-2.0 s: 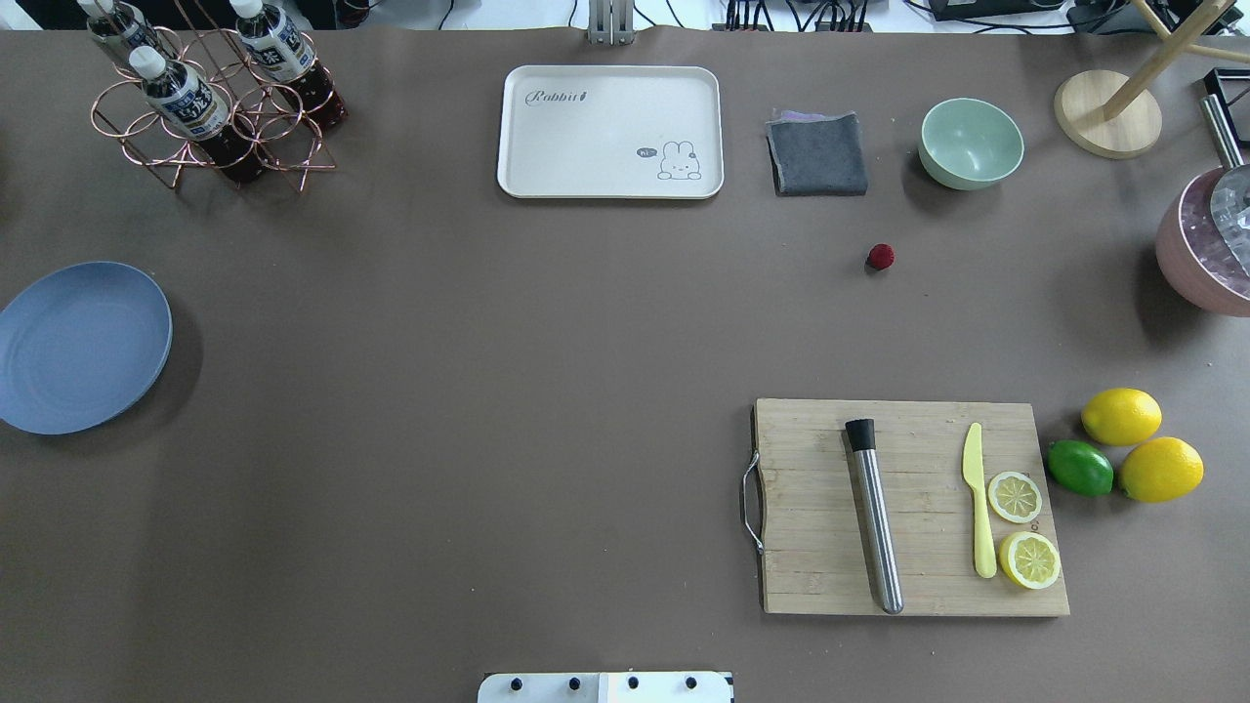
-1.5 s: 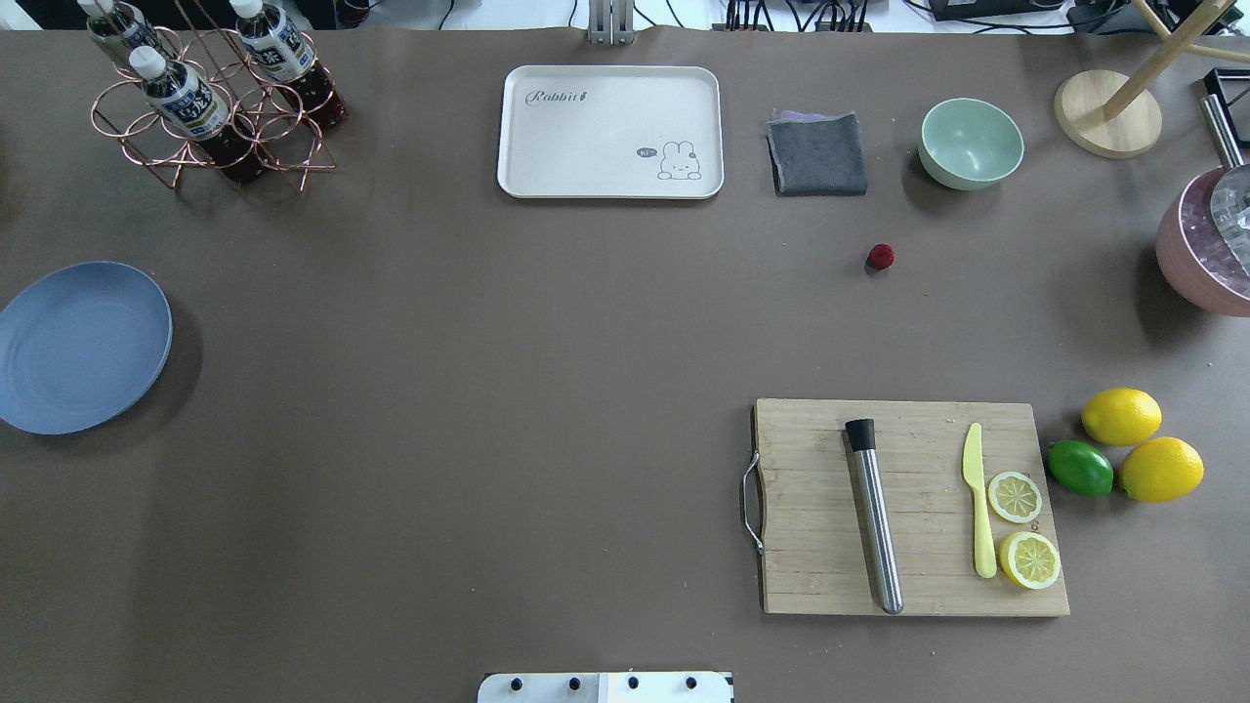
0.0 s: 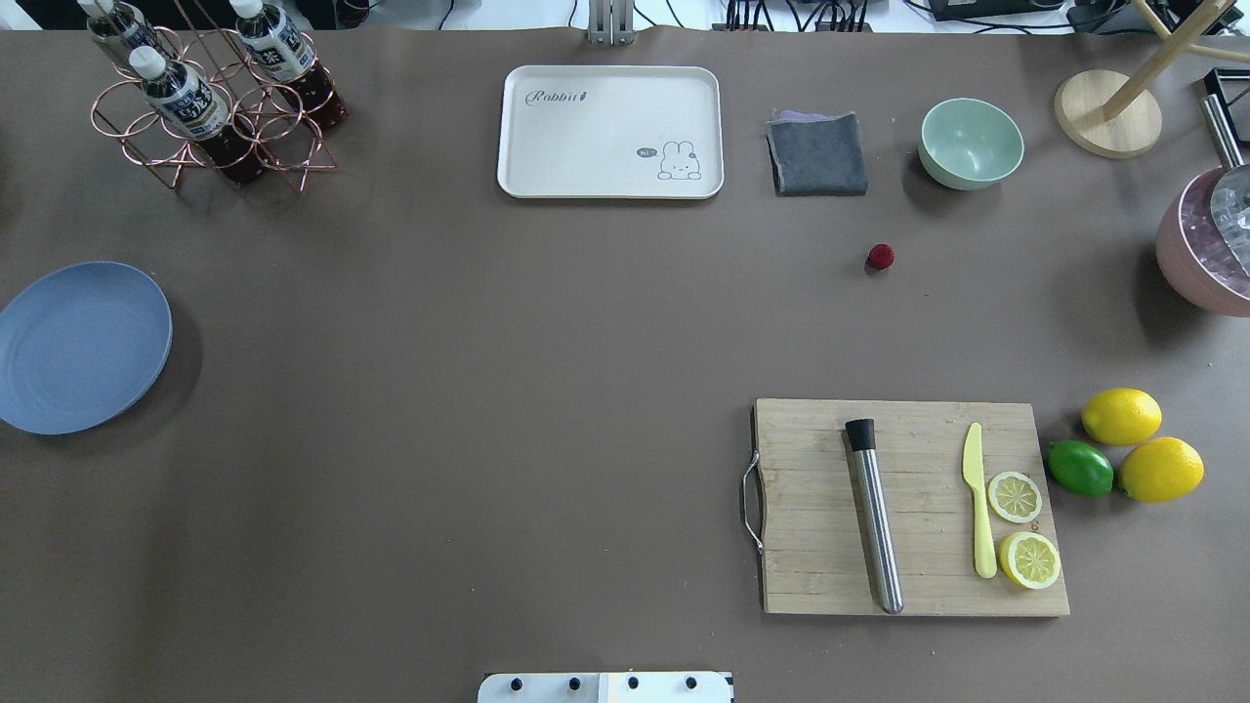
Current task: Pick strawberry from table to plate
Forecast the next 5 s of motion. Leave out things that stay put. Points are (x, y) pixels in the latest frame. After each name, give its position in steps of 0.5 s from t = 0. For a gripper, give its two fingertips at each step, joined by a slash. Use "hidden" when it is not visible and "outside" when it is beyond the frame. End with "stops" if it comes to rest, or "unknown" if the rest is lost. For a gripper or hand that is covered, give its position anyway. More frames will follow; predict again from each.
blue plate: (80, 348) (80, 348) (80, 348) (80, 348) (80, 348) (85, 346) (134, 331) (278, 302) (470, 309) (574, 316) (590, 316)
robot's left gripper: outside outside outside outside outside/(43, 316) (30, 327)/(47, 330) (72, 304)/(76, 304) (178, 291)/(181, 291) (402, 312)/(406, 311) (500, 327)/(503, 325) (509, 321)/(515, 318)
robot's right gripper: outside outside outside (1126, 255)/(1197, 241) (1086, 267)/(1155, 253) (1082, 263)/(1151, 249) (1082, 259)/(1152, 245) (1082, 260)/(1152, 246) (1076, 257)/(1145, 243) (1064, 260)/(1133, 246) (1054, 266)/(1122, 251)

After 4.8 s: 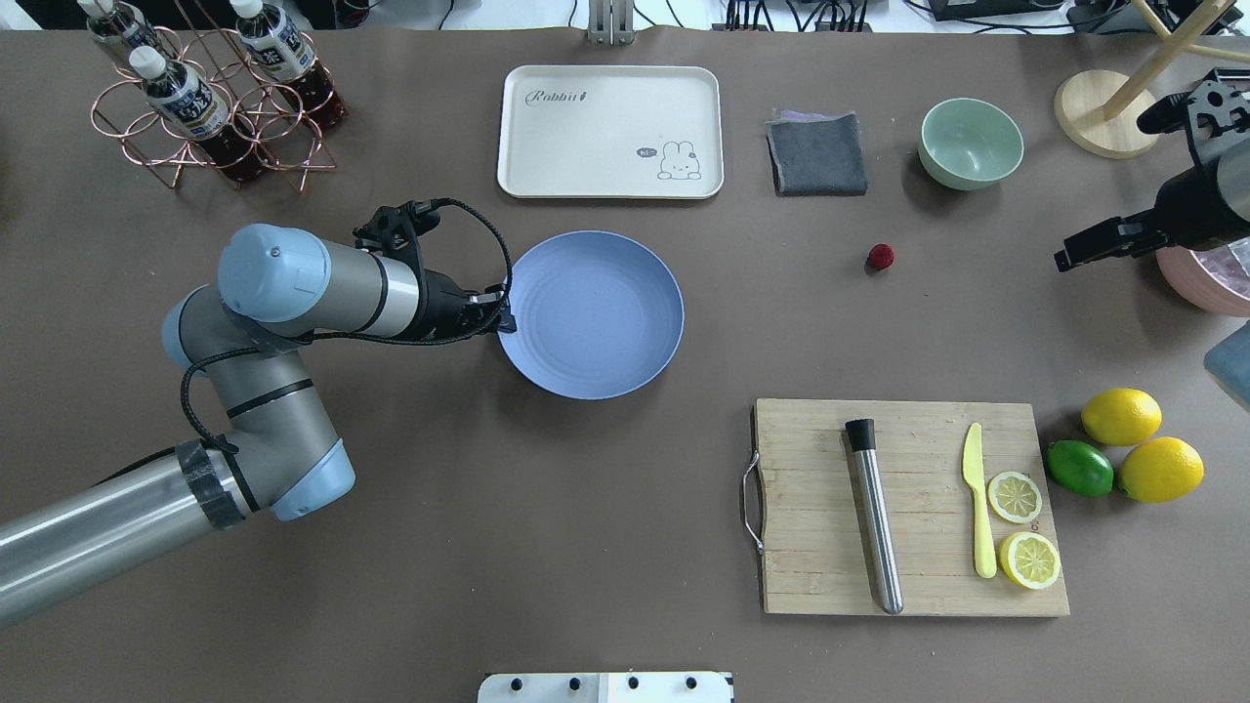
red strawberry: (881, 256) (881, 256) (881, 256) (881, 256) (881, 256) (881, 256) (881, 256) (867, 249) (811, 246) hidden hidden
robot's left gripper: (511, 322)/(514, 320) (479, 316)/(511, 305) (302, 280)/(359, 268) (98, 272)/(154, 271) (64, 271)/(120, 271) (63, 270)/(119, 270) (63, 269)/(119, 269) (63, 269)/(119, 268) (49, 270)/(105, 269) (19, 282)/(77, 281) outside/(41, 289)
robot's right gripper: (1060, 263)/(1129, 249) (1039, 261)/(1107, 246) (968, 256)/(1037, 247) (879, 257)/(944, 254) (861, 258)/(920, 255) (852, 255)/(907, 252) (858, 261)/(903, 258) (864, 256)/(887, 255) (791, 248)/(815, 251) (651, 292)/(674, 299) (603, 323)/(626, 329)

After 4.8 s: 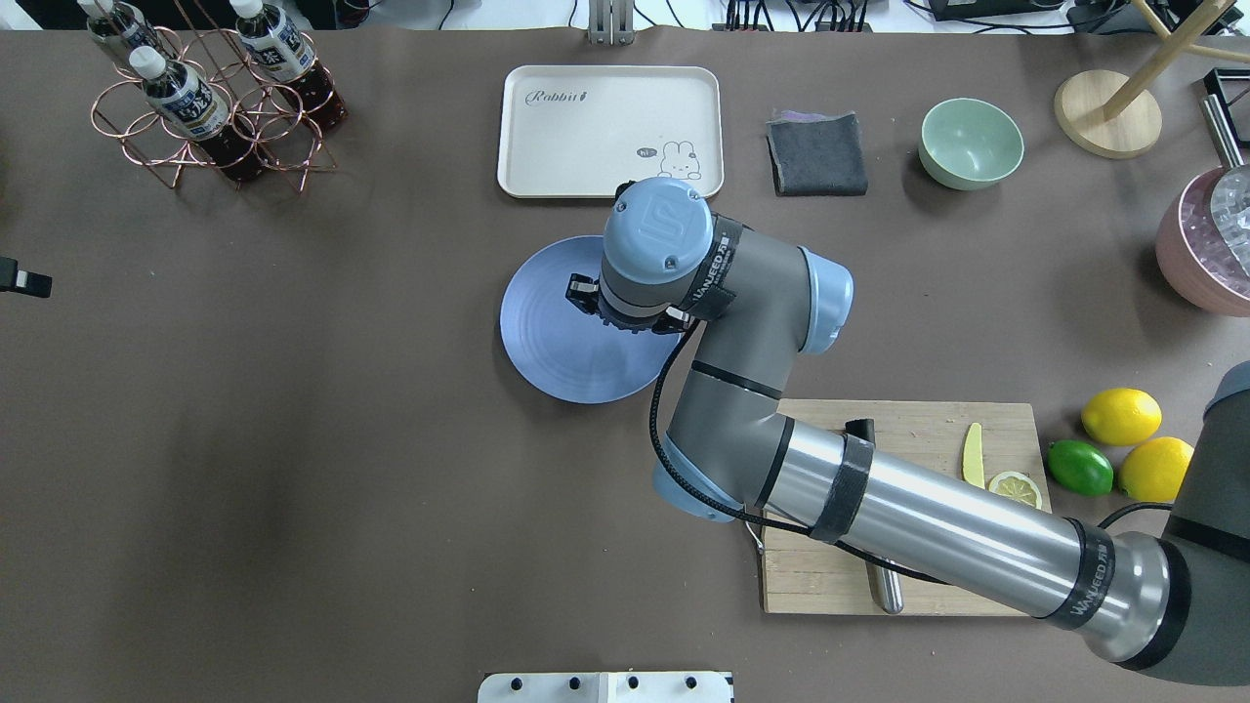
robot's left gripper: outside/(56, 286) outside/(36, 291) outside/(35, 291) outside/(34, 290) outside/(27, 293) outside outside outside outside outside outside
robot's right gripper: (615, 316)/(638, 323) (597, 322)/(621, 328) (593, 321)/(616, 327) (577, 321)/(627, 333) (587, 276)/(656, 291) (724, 218)/(799, 225) (939, 190)/(1022, 180) (1183, 201)/outside outside outside outside

